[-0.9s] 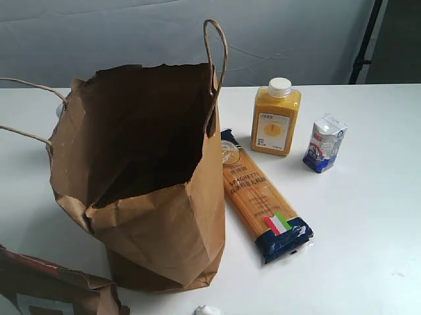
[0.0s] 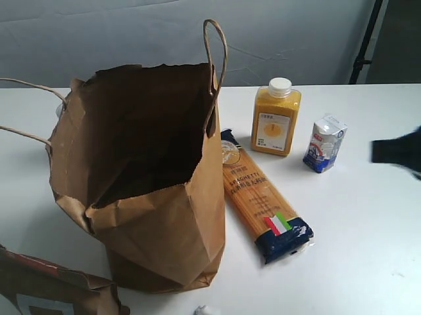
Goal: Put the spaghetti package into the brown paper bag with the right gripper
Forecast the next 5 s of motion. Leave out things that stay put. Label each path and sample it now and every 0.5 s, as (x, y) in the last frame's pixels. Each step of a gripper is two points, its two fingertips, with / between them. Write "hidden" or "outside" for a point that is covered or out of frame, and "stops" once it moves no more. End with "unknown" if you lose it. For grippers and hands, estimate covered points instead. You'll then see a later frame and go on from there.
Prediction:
spaghetti package: (257, 196) (257, 196) (257, 196) (255, 194) (282, 189) (255, 124) (213, 45) (122, 26) (109, 77) (122, 113) hidden
brown paper bag with handles: (143, 175) (143, 175) (141, 174) (134, 174) (133, 175) (134, 175) (134, 175) (134, 175) (134, 176) (141, 181) (140, 191)
yellow bottle with white cap: (276, 119) (276, 119) (276, 119) (276, 119) (283, 120) (286, 121) stops
robot's right gripper: (393, 155)/(393, 155) (252, 191)/(300, 174) (235, 193)/(276, 172) (239, 203)/(264, 189) (270, 199)/(289, 193) (323, 78)/(347, 80) outside outside (92, 68)/(118, 58) (121, 121)/(146, 110) (117, 50)/(149, 42)

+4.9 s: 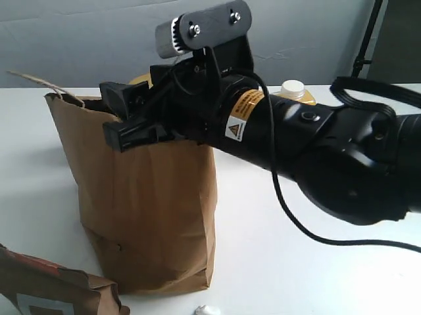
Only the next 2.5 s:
robot's right gripper: (103, 90)/(149, 73) outside outside outside outside outside

